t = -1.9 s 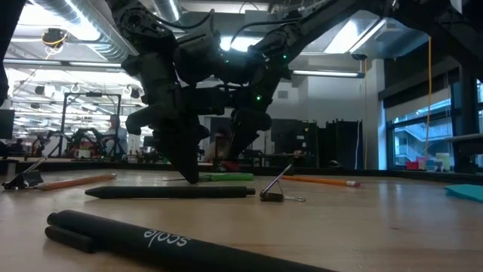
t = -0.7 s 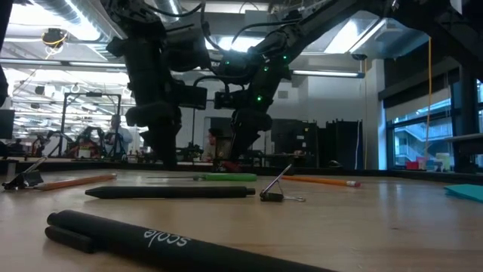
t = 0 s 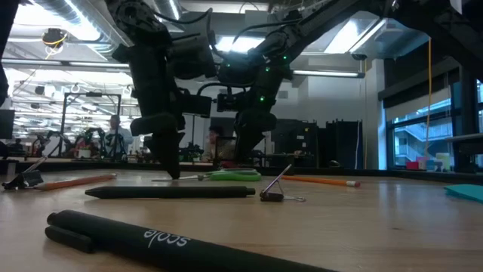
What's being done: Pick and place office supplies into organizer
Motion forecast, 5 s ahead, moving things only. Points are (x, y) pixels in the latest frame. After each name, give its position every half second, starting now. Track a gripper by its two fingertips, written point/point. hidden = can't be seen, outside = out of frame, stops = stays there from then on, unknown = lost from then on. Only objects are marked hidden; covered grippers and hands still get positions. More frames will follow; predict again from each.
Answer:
green-handled scissors: (219, 176) (220, 177) (221, 177) (223, 168) (226, 159) (238, 127) (248, 102) (251, 106) (252, 112) (252, 119) (249, 125)
robot's left gripper: (169, 185)/(169, 185) (171, 185)/(171, 185) (170, 186)/(170, 186) (172, 185)/(172, 185) (184, 148)/(184, 147) (180, 112)/(180, 110) (175, 116)/(175, 114) stops
robot's right gripper: (236, 162)/(234, 160) (237, 162)/(235, 161) (241, 182)/(239, 180) (243, 183)/(242, 182) (245, 178)/(244, 177) (247, 121)/(247, 121) (257, 91)/(256, 89) (260, 95)/(260, 93) (260, 98)/(259, 97) (259, 108)/(258, 107) (257, 116)/(256, 115)

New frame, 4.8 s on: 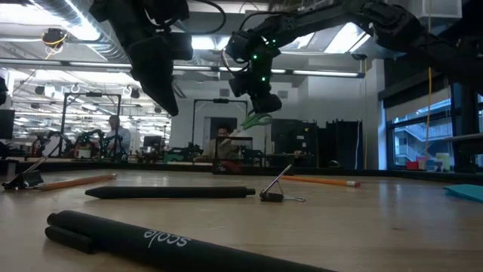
green-handled scissors: (250, 125) (248, 126) (246, 127) (245, 129) (243, 132) (241, 139) stops
robot's left gripper: (175, 115)/(176, 113) (175, 115)/(175, 113) (176, 115)/(175, 113) (176, 115)/(175, 113) (176, 115)/(175, 113) (175, 115)/(175, 114) (175, 115)/(174, 114) (175, 115)/(174, 114) (177, 114)/(176, 113) (184, 110)/(183, 109) (203, 105)/(204, 103)
robot's right gripper: (257, 113)/(256, 112) (255, 119)/(254, 117) (256, 115)/(255, 114) (253, 113)/(252, 112) (248, 119)/(247, 117) (244, 126)/(243, 124) (244, 129)/(240, 123) (242, 119)/(237, 109) (250, 75)/(254, 77) (283, 92)/(288, 96) (336, 150)/(340, 152)

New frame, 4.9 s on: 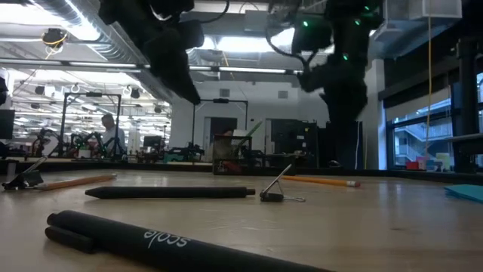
orange pencil: (318, 181) (314, 181) (309, 181) (304, 181) (300, 181) (300, 181) (300, 181) (299, 181) (299, 181) (297, 179) (297, 178)
robot's left gripper: (199, 104)/(200, 102) (208, 124)/(208, 123) (208, 136)/(208, 134) (213, 132)/(214, 131) (228, 149)/(226, 149) (234, 175)/(234, 178) (238, 171)/(238, 175) (241, 177)/(241, 180) (239, 191)/(239, 191) (236, 194)/(236, 194) (234, 196)/(234, 196)
robot's right gripper: (335, 139)/(340, 140) (332, 169)/(340, 169) (335, 193)/(343, 190) (342, 194)/(342, 194) (338, 192)/(337, 191) (336, 190)/(335, 190) (335, 190)/(335, 190) (334, 190)/(334, 190) (334, 190)/(334, 190) (323, 182)/(320, 179) (313, 129)/(315, 131)

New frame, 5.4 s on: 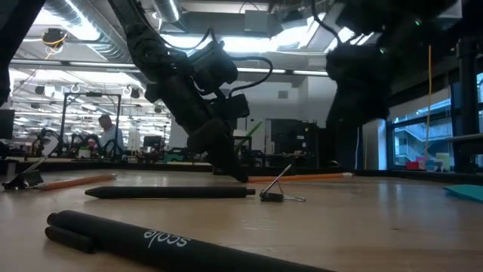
orange pencil: (297, 178) (297, 178) (297, 178) (297, 178) (298, 178) (298, 178) (289, 142) (262, 66) (259, 88) (251, 115) (242, 112)
robot's left gripper: (235, 195)/(235, 195) (235, 195)/(235, 195) (236, 194)/(236, 195) (236, 195)/(236, 195) (236, 194)/(236, 195) (238, 185)/(238, 186) (224, 125)/(225, 122) (206, 116)/(206, 113) (191, 125)/(191, 123) (187, 127)/(187, 125) (187, 127)/(187, 125)
robot's right gripper: (328, 125)/(337, 136) (349, 160)/(347, 162) (351, 172)/(346, 170) (346, 185)/(342, 182) (344, 185)/(343, 183) (345, 184)/(344, 184) (333, 150)/(333, 150) (294, 68)/(293, 67) (285, 80)/(284, 80) (272, 96)/(271, 96) (265, 95)/(264, 94)

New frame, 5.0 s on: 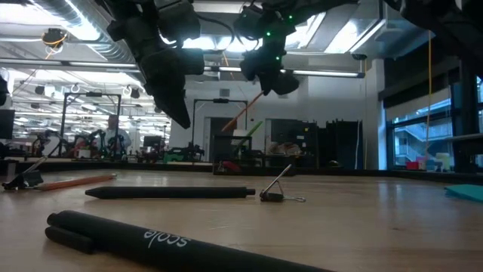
orange pencil: (242, 112) (241, 109) (238, 117) (235, 126) (235, 130) (236, 134) (236, 137) (235, 138) stops
robot's left gripper: (187, 127)/(187, 125) (188, 128)/(188, 126) (188, 128)/(188, 126) (188, 128)/(189, 126) (188, 128)/(189, 126) (188, 128)/(189, 126) (188, 128)/(189, 126) (188, 128)/(189, 126) (159, 134)/(161, 132) (123, 127)/(122, 123) (96, 127)/(71, 120)
robot's right gripper: (265, 95)/(264, 94) (266, 91)/(265, 90) (264, 98)/(263, 97) (258, 112)/(257, 111) (263, 112)/(262, 111) (259, 116)/(258, 115) (258, 116)/(256, 113) (258, 111)/(256, 108) (261, 88)/(261, 86) (261, 84)/(262, 85) (284, 76)/(284, 78)

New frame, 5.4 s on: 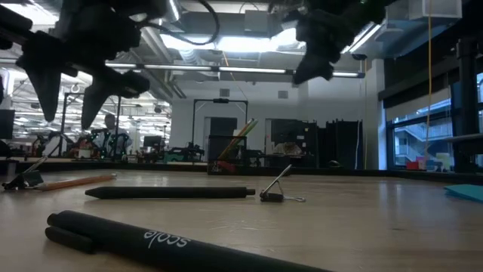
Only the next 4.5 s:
black binder clip: (32, 177) (32, 177) (32, 177) (32, 177) (29, 178) (59, 170) (144, 146) (229, 122) (235, 147) (235, 156)
robot's left gripper: (83, 129)/(51, 121) (73, 157)/(38, 147) (53, 178)/(21, 169) (43, 175)/(20, 167) (37, 171)/(23, 166) (31, 168)/(30, 168) (133, 128)/(133, 128) (231, 115)/(231, 115) (238, 143)/(238, 143) (235, 153)/(235, 153)
robot's right gripper: (293, 79)/(293, 82) (304, 93)/(305, 97) (302, 92)/(303, 96) (303, 93)/(303, 96) (303, 93)/(303, 96) (303, 93)/(303, 96) (303, 93)/(303, 96) (291, 83)/(292, 86) stops

